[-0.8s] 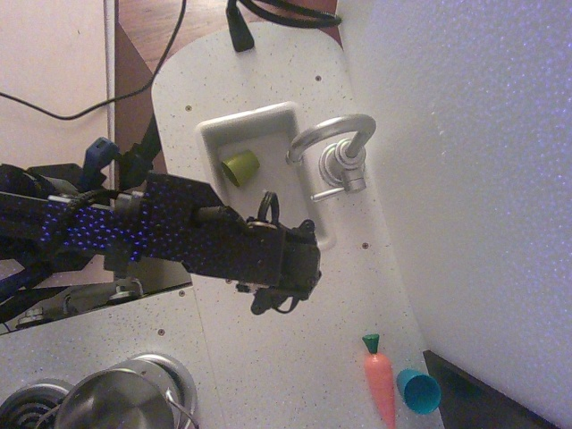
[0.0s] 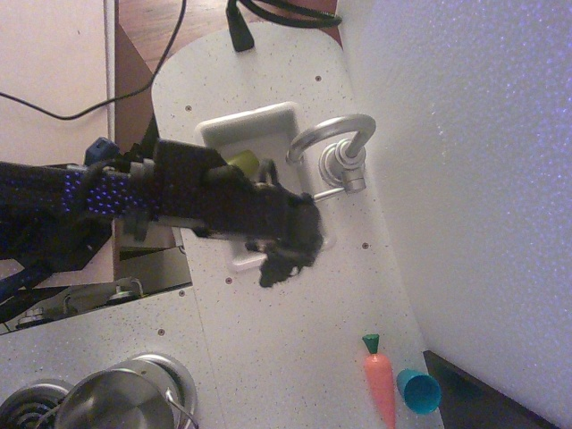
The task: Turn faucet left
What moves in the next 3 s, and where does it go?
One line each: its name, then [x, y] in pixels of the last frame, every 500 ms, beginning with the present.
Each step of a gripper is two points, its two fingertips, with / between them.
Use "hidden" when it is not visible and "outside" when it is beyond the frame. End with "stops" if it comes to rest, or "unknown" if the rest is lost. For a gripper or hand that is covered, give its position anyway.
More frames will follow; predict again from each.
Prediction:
silver faucet: [340, 153] [340, 153] [339, 147] [340, 143] [341, 138] stops
black robot gripper: [293, 271]/[301, 215] [289, 266]/[294, 210] [295, 233]/[297, 174] [297, 206]/[297, 146] [303, 189]/[298, 131] [307, 176]/[298, 119] [297, 164]/[286, 109]

